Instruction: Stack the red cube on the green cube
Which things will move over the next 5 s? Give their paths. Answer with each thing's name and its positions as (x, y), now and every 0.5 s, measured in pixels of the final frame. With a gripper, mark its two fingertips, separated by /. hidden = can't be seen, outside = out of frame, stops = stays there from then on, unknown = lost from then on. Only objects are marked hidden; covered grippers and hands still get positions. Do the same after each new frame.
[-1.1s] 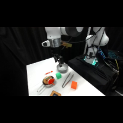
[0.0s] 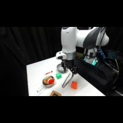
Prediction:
red cube: (74, 85) (74, 85) (74, 85) (74, 85) (74, 85) (74, 85) (74, 86) (74, 84) (74, 82) (69, 78) (63, 74)
gripper: (65, 71)/(73, 75) (69, 74)/(77, 78) (71, 78)/(80, 81) (71, 81)/(80, 83) (70, 83)/(78, 85) (70, 84)/(78, 86) (71, 86)/(76, 87) (71, 85)/(76, 86) (72, 81)/(77, 83) (67, 77)/(71, 79) (61, 73)/(64, 75)

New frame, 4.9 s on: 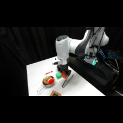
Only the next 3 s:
red cube: (64, 75) (60, 72) (58, 72) (58, 73) (58, 73) stops
gripper: (62, 74)/(66, 76) (58, 71)/(61, 73) (56, 71)/(59, 73) (56, 71)/(58, 74) (56, 72)/(59, 74) (56, 71)/(60, 75) (56, 70)/(60, 74)

